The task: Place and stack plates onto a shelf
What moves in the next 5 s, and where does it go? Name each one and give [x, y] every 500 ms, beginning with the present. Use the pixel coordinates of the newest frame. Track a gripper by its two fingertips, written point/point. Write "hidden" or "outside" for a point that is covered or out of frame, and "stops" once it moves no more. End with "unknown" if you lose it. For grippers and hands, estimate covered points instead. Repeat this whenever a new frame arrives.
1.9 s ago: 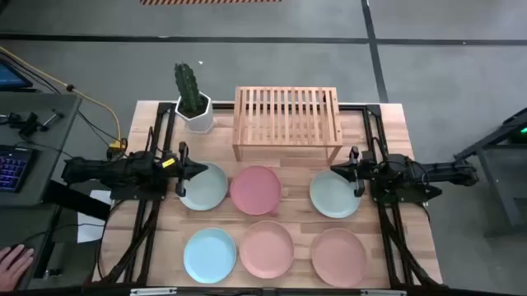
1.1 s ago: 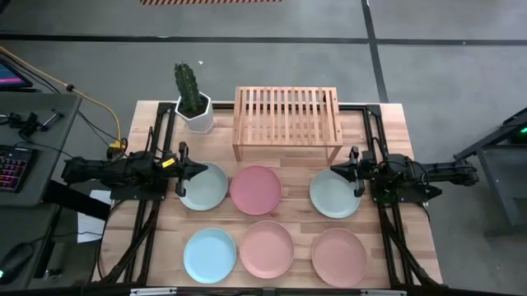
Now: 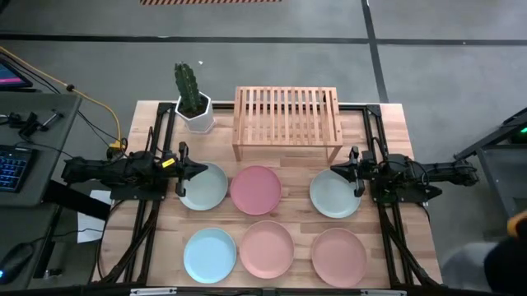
dark pink plate: [255, 190] [255, 190] [255, 190] [255, 190] [255, 190] [256, 191] [256, 192] [256, 192] [261, 203] [275, 193] [276, 192]
robot's right gripper: [331, 168]/[331, 168] [331, 168]/[331, 168] [331, 166]/[331, 166] [331, 159]/[331, 158] [293, 173]/[296, 168] [280, 182]/[286, 178] [276, 185]/[282, 181] [277, 186]/[280, 183] [278, 184]/[278, 184] [283, 171]/[283, 171] [287, 170]/[287, 170]

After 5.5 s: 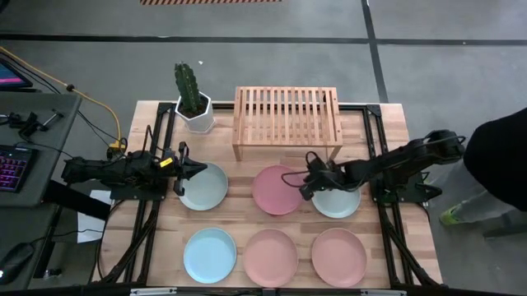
dark pink plate: [278, 190] [278, 190] [278, 190] [277, 180] [275, 168] [289, 139] [316, 110] stops
robot's right gripper: [303, 180]/[305, 178] [297, 178]/[303, 174] [295, 183]/[298, 181] [287, 182]/[287, 182] [279, 168]/[279, 168] [309, 120]/[309, 120] [344, 97]/[344, 97] [341, 100]/[341, 100] [339, 104]/[339, 104] [339, 104]/[345, 103] [349, 128]/[354, 123]

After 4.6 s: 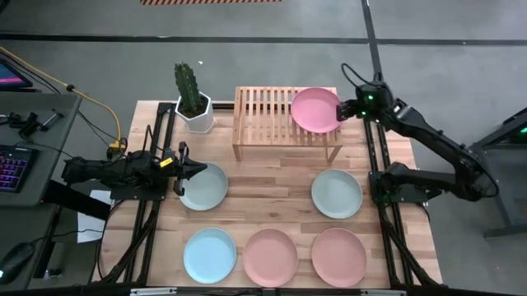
pale blue plate: [203, 186] [203, 186] [203, 186] [203, 186] [203, 186] [203, 186] [203, 186] [203, 186] [202, 185] [201, 176] [221, 141]
robot's left gripper: [207, 166]/[207, 166] [207, 166]/[207, 166] [207, 166]/[207, 166] [206, 164]/[206, 164] [207, 164]/[207, 166] [221, 193]/[220, 200] [214, 201]/[216, 209] [213, 202]/[214, 209] [209, 202]/[210, 207] [205, 206]/[205, 206] [223, 162]/[223, 162]
robot's right gripper: [341, 104]/[348, 102] [350, 138]/[354, 133] [340, 154]/[340, 149] [322, 168]/[320, 159] [315, 180]/[315, 169] [315, 174]/[316, 163] [312, 176]/[313, 165] [309, 179]/[310, 168] stops

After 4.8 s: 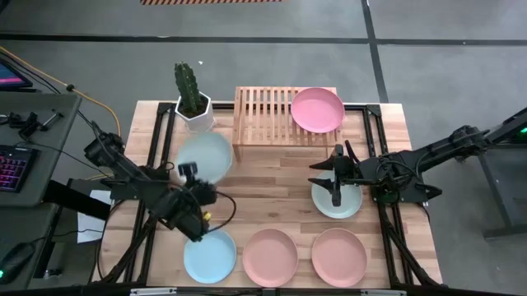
pale blue plate: [203, 159] [247, 114] [258, 106] [259, 108] stops
robot's left gripper: [210, 181]/[210, 181] [248, 139]/[248, 139] [253, 127]/[253, 127] [255, 129]/[254, 130] [260, 133]/[259, 138] [252, 141]/[252, 149] [244, 178]/[243, 187] [238, 176]/[237, 185] stops
robot's right gripper: [309, 179]/[310, 168] [309, 177]/[310, 167] [309, 176]/[310, 165] [309, 175]/[311, 165] [308, 174]/[310, 164] [308, 174]/[310, 164] [308, 179]/[309, 168] [298, 212]/[300, 204] [291, 234]/[293, 228] [284, 243]/[287, 237] [286, 232]/[286, 232]

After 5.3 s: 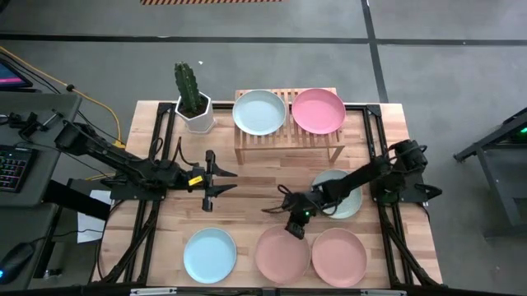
light pink plate: [282, 254] [289, 209] [295, 164] [321, 103] [324, 96] [321, 102] [319, 107] stops
robot's right gripper: [286, 229]/[286, 229] [284, 224]/[284, 224] [307, 142]/[307, 142] [351, 88]/[351, 88] [345, 95]/[345, 95] [344, 98]/[344, 98] [340, 100]/[343, 100] [347, 98]/[354, 96] [353, 118]/[359, 116] [345, 109]/[345, 109] [345, 110]/[345, 110]

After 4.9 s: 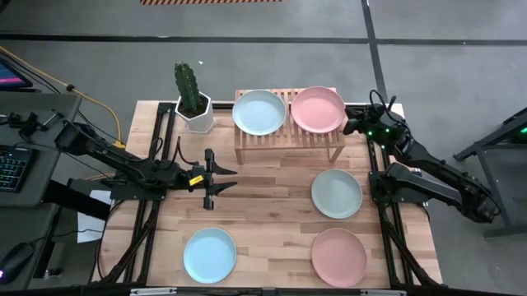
pale blue plate: [337, 193] [337, 193] [337, 193] [337, 193] [337, 193] [337, 193] [336, 193] [336, 191] [327, 192] [303, 182] [285, 144]
robot's left gripper: [238, 174]/[238, 182] [238, 174]/[238, 182] [238, 174]/[238, 182] [237, 173]/[238, 181] [237, 172]/[238, 181] [238, 173]/[238, 181] [238, 173]/[238, 181] [238, 173]/[238, 181] [238, 173]/[238, 181] [237, 172]/[238, 180] [227, 173]/[227, 182]
robot's right gripper: [346, 109]/[346, 109] [343, 110]/[343, 110] [342, 114]/[342, 114] [330, 168]/[330, 168] [324, 206]/[324, 206] [322, 217]/[324, 211] [321, 214]/[325, 207] [321, 213]/[326, 207] [323, 209]/[323, 208] [296, 222]/[296, 222] [279, 207]/[279, 207]

